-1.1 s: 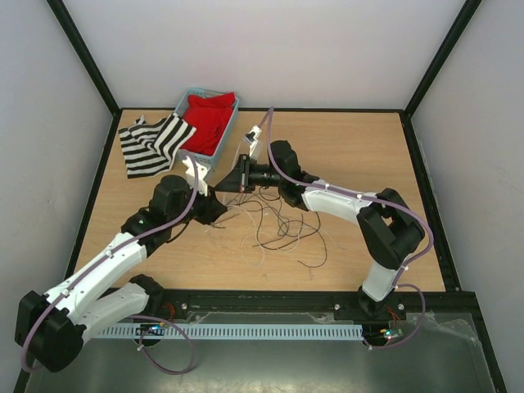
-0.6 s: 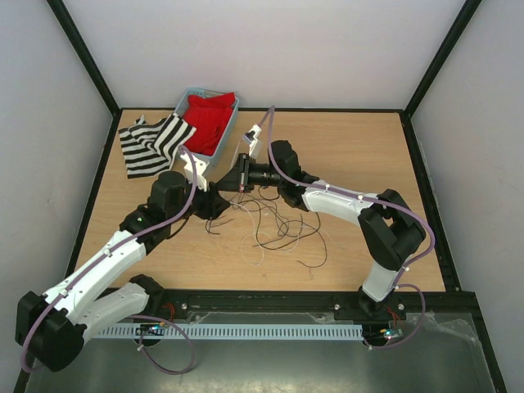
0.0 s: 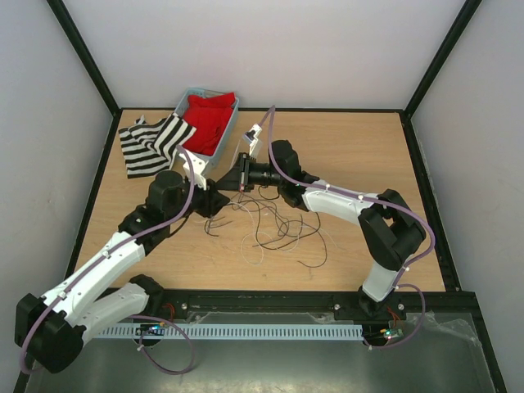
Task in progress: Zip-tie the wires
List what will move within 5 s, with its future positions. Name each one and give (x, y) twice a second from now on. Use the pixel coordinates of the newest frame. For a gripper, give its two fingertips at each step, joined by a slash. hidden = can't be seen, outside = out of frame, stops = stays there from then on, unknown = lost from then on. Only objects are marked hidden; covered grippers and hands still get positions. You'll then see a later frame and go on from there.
bundle of black and white wires: (269, 227) (269, 227) (269, 227) (269, 227) (267, 228) (265, 229) (274, 227) (278, 227) stops
white zip tie: (230, 170) (229, 170) (228, 169) (227, 169) (224, 177) (209, 181) (233, 183) (242, 185) (243, 188) stops
robot's left gripper: (223, 195)/(229, 198) (228, 198)/(228, 198) (228, 201)/(228, 201) (229, 203)/(229, 203) (229, 209)/(229, 209) (222, 212)/(222, 212) (243, 207)/(243, 207) (256, 204)/(273, 206) (201, 178)/(226, 180) (150, 187)/(179, 182) (134, 197)/(162, 188)
robot's right gripper: (214, 187)/(214, 187) (214, 186)/(214, 186) (214, 185)/(214, 185) (214, 179)/(214, 179) (215, 174)/(217, 174) (270, 157)/(283, 153) (295, 178)/(314, 174) (312, 177)/(335, 175) (329, 202)/(354, 204) (338, 198)/(364, 199) (337, 192)/(363, 192)

